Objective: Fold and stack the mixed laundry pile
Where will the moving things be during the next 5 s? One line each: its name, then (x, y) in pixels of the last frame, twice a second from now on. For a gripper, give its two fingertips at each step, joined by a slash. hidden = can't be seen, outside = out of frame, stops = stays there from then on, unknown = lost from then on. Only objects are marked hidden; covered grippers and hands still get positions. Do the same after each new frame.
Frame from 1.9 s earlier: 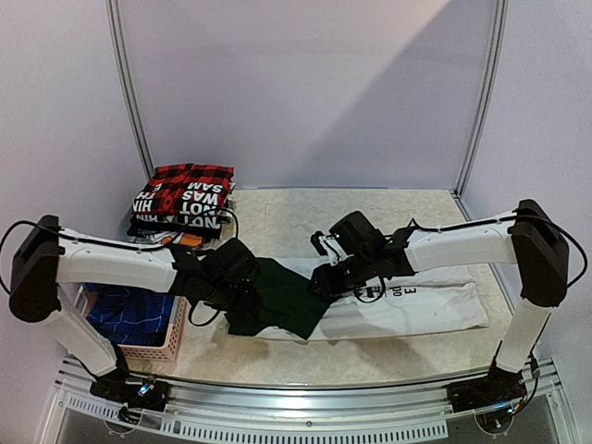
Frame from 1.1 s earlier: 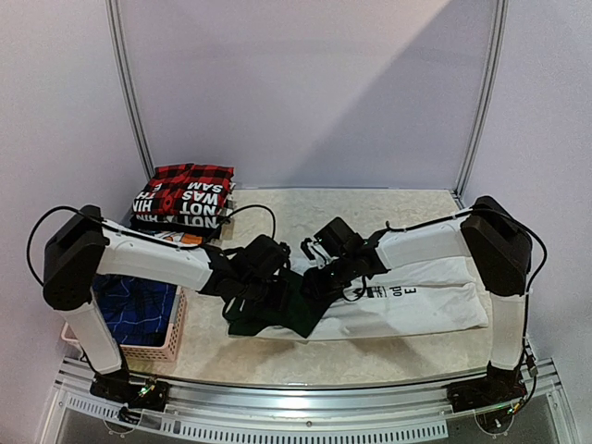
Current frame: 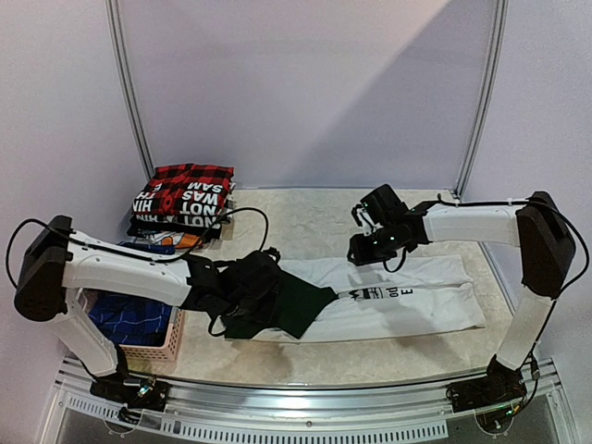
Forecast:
white and dark green T-shirt: (354, 299) (354, 298) (350, 297) (339, 307) (339, 307) (339, 307) (339, 307) (340, 306) (351, 296) (372, 281) (373, 281)
robot's left gripper: (261, 297)/(275, 302) (272, 314)/(284, 319) (261, 287)/(271, 290) (252, 264)/(261, 266) (243, 261)/(256, 265) (225, 270)/(252, 278) (223, 281)/(253, 291) (221, 282)/(252, 293) (236, 284)/(267, 297) (306, 298)/(335, 314) (332, 329)/(356, 343)
robot's right gripper: (348, 259)/(362, 257) (386, 276)/(401, 274) (386, 288)/(402, 287) (361, 318)/(381, 313) (333, 247)/(358, 242) (305, 226)/(324, 222) (302, 244)/(316, 242) (300, 245)/(305, 245) (329, 226)/(330, 226) (383, 210)/(384, 211) (386, 212)/(387, 213)

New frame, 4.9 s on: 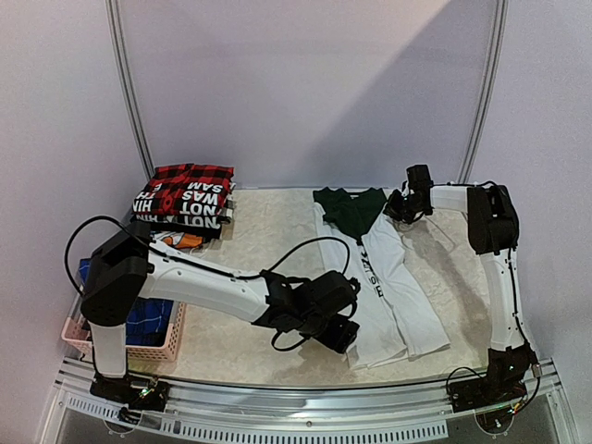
white and dark green T-shirt: (373, 281) (373, 281) (366, 280) (344, 277) (343, 277) (343, 277) (343, 277) (343, 277) (343, 277) (343, 278) (344, 283)
robot's left gripper: (329, 324)/(354, 339) (346, 350)/(358, 357) (326, 349)/(326, 349) (290, 340)/(290, 340) (292, 347)/(292, 347) (282, 345)/(296, 352) (275, 345)/(290, 353) (274, 343)/(289, 351) (277, 343)/(292, 350) (280, 346)/(295, 352) (294, 352)/(294, 352)
robot's right gripper: (386, 212)/(388, 213) (387, 212)/(388, 213) (384, 211)/(385, 212) (364, 210)/(365, 211) (374, 213)/(385, 221) (368, 251)/(389, 262) (380, 303)/(402, 312) (393, 343)/(408, 349) (391, 355)/(399, 358) (392, 359)/(394, 360) (391, 360)/(391, 360)

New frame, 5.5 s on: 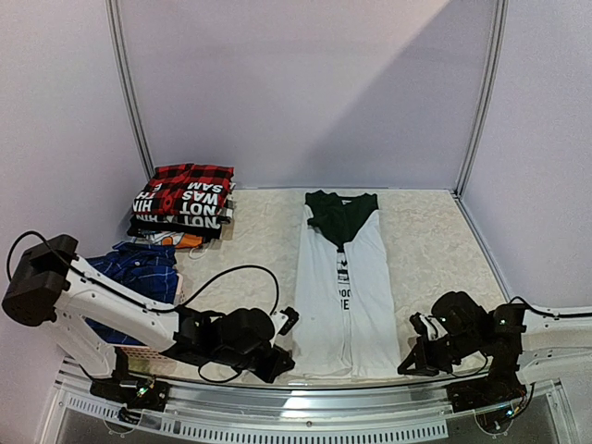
white and dark green T-shirt: (344, 289) (344, 290) (344, 284) (343, 271) (343, 257) (344, 251) stops
robot's left gripper: (293, 366)/(293, 366) (290, 366)/(290, 366) (297, 353)/(297, 353) (300, 323)/(300, 323) (299, 276)/(299, 276) (300, 250)/(300, 250) (302, 245)/(302, 245) (302, 247)/(302, 247) (305, 247)/(305, 247) (298, 232)/(311, 234) (284, 234)/(298, 236)
robot's right gripper: (399, 372)/(400, 372) (399, 370)/(400, 370) (390, 339)/(391, 339) (394, 300)/(395, 300) (398, 273)/(399, 273) (405, 245)/(406, 246) (398, 237)/(399, 237) (389, 236)/(390, 236) (384, 238)/(385, 239) (378, 218)/(392, 222) (359, 242)/(372, 242)

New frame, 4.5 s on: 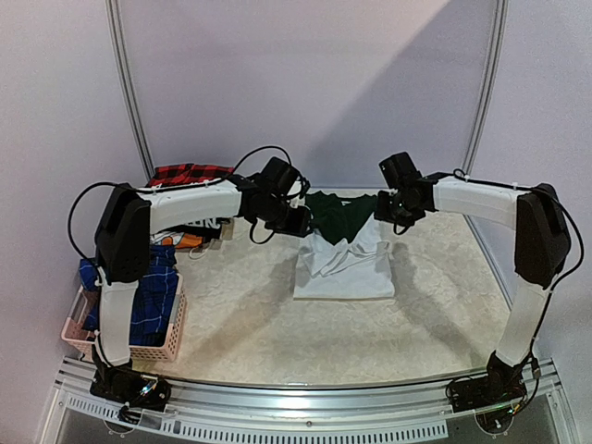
robot's left gripper: (298, 229)/(311, 231) (286, 236)/(300, 239) (309, 265)/(320, 269) (313, 286)/(323, 290) (313, 293)/(323, 296) (314, 294)/(323, 298) (310, 288)/(321, 293) (311, 253)/(324, 258) (312, 253)/(325, 260) (314, 252)/(323, 259) (314, 242)/(314, 242)
robot's right gripper: (378, 213)/(393, 217) (357, 246)/(369, 246) (342, 267)/(349, 267) (337, 269)/(344, 269) (331, 257)/(339, 257) (330, 231)/(337, 232) (333, 219)/(344, 219) (371, 220)/(388, 221) (372, 265)/(388, 266) (359, 283)/(373, 284) (361, 292)/(374, 293)

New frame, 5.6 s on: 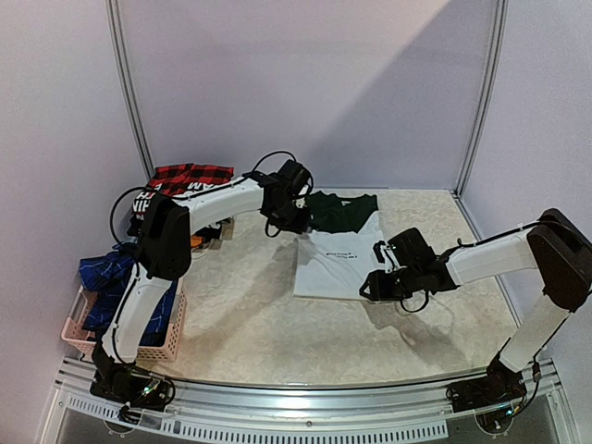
white and dark green T-shirt: (342, 247) (342, 247) (342, 247) (342, 247) (344, 249) (345, 252) (341, 259) stops
robot's left gripper: (298, 228)/(304, 229) (282, 228)/(303, 231) (277, 257)/(296, 260) (289, 284)/(304, 287) (301, 297)/(303, 297) (298, 303)/(298, 303) (293, 311)/(296, 311) (278, 312)/(296, 316) (282, 312)/(299, 317) stops
robot's right gripper: (361, 292)/(375, 292) (359, 272)/(373, 272) (339, 239)/(353, 239) (346, 247)/(358, 248) (352, 252)/(364, 253) (360, 256)/(373, 258) (364, 254)/(383, 257) (389, 301)/(408, 307) (386, 306)/(398, 312) (383, 306)/(387, 309) (383, 307)/(389, 311)

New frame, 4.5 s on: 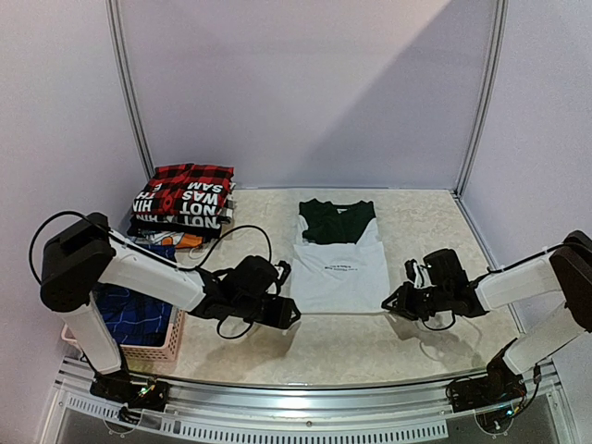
white and dark green T-shirt: (340, 259) (340, 259) (340, 259) (342, 262) (345, 274) (342, 284) (343, 293) (346, 287) (346, 282) (343, 276) (340, 271)
robot's left gripper: (282, 312)/(299, 315) (283, 311)/(297, 313) (290, 310)/(296, 311) (295, 310)/(295, 310) (294, 320)/(294, 320) (290, 332)/(290, 332) (297, 327)/(297, 327) (294, 297)/(294, 297) (283, 263)/(283, 263) (282, 246)/(282, 246) (283, 245)/(283, 245)
robot's right gripper: (383, 306)/(387, 308) (383, 307)/(389, 311) (385, 309)/(386, 310) (387, 312)/(389, 313) (391, 330)/(392, 330) (403, 325)/(404, 325) (419, 311)/(420, 311) (419, 280)/(421, 280) (404, 241)/(406, 241) (391, 227)/(393, 227) (381, 227)/(383, 227)

